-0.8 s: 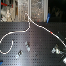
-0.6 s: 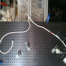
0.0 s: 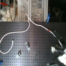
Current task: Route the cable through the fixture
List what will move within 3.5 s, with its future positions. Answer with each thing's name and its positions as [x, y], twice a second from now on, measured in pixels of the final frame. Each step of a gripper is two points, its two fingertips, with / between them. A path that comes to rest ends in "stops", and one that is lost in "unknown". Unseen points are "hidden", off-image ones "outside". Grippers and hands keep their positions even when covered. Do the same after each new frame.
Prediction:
robot's right gripper: [61, 28]/[61, 28] [55, 28]/[55, 27] [53, 28]/[54, 28] [53, 28]/[54, 28] [53, 29]/[53, 28] [52, 28]/[53, 28] [51, 29]/[51, 28] [48, 29]/[49, 29]

